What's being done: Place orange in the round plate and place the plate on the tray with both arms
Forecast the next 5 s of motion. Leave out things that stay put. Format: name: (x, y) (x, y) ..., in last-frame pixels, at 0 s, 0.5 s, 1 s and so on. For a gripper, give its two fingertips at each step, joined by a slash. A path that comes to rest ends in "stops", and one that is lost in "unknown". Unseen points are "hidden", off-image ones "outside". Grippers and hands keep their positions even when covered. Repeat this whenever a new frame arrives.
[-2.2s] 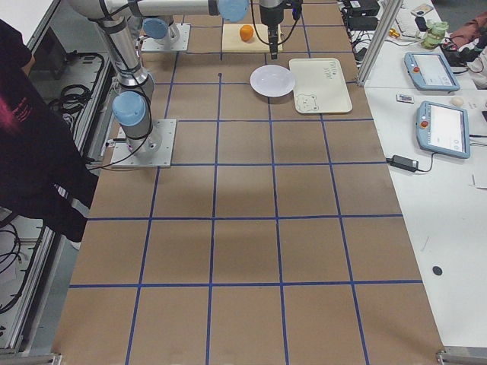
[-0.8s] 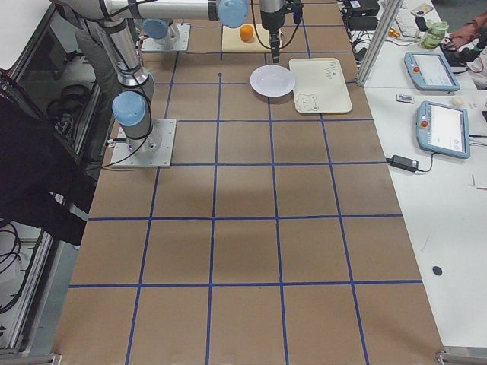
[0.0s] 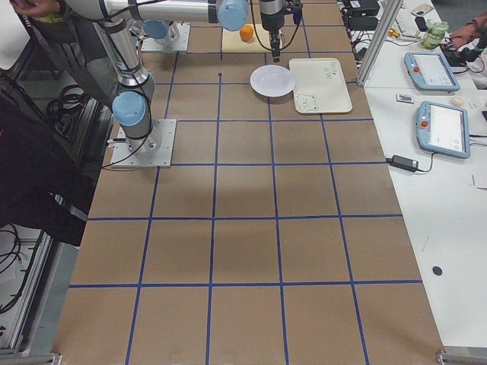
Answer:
orange: (247, 33) (247, 33) (247, 33) (247, 33) (247, 33) (247, 33) (254, 39) (265, 49) (276, 60) (280, 76) (278, 79)
robot's left gripper: outside outside outside/(251, 8) (240, 17)/(248, 27) (241, 25)/(249, 34) (242, 29)/(249, 37) (247, 28)/(254, 35) (264, 28)/(272, 33) (274, 50)/(284, 53) (274, 74)/(285, 76) (267, 74)/(281, 79)
robot's right gripper: (275, 46)/(276, 62) (272, 47)/(274, 63) (267, 47)/(268, 63) stops

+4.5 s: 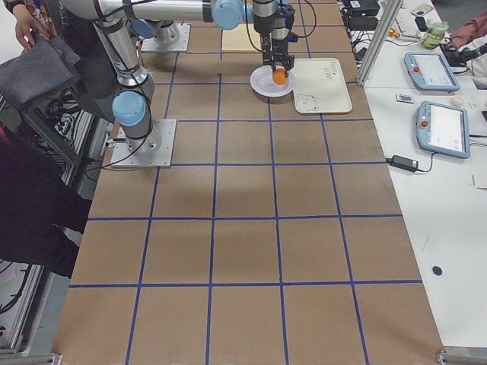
robot's left gripper: (274, 74)/(285, 76) (267, 74)/(281, 79) (270, 51)/(282, 58) (261, 18)/(266, 29) outside/(251, 10) outside/(249, 2) outside stops
robot's right gripper: (264, 49)/(266, 65) (264, 49)/(266, 65) (264, 49)/(265, 65) (264, 46)/(264, 63) (270, 55)/(270, 74) (269, 69)/(269, 89) (270, 78)/(270, 96) (270, 80)/(270, 98) (270, 80)/(267, 98) (269, 80)/(266, 96) (269, 83)/(267, 93)

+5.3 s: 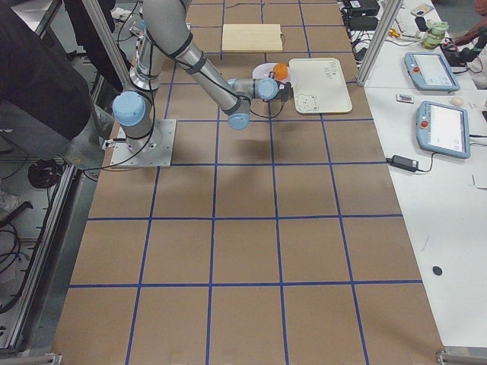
orange: (280, 71) (282, 67) (284, 63) (299, 59) (314, 59) (318, 68) (322, 76) (323, 79) stops
round white plate: (275, 78) (277, 75) (278, 72) (293, 68) (309, 69) (313, 76) (317, 84) stops
robot's right gripper: (269, 84)/(267, 90) (269, 85)/(269, 87) (272, 78)/(272, 80) (284, 69)/(284, 70) (310, 72)/(310, 74) (314, 82)/(313, 84) (312, 88)/(311, 89) (313, 91)/(311, 96) (320, 97)/(314, 115) (311, 104)/(307, 121) (283, 73)/(280, 90)

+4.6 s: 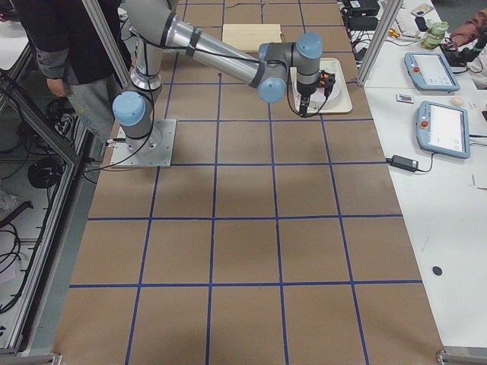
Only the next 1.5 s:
robot's right gripper: (305, 98)/(301, 114) (278, 66)/(275, 82) (267, 51)/(265, 66) (266, 47)/(265, 62)

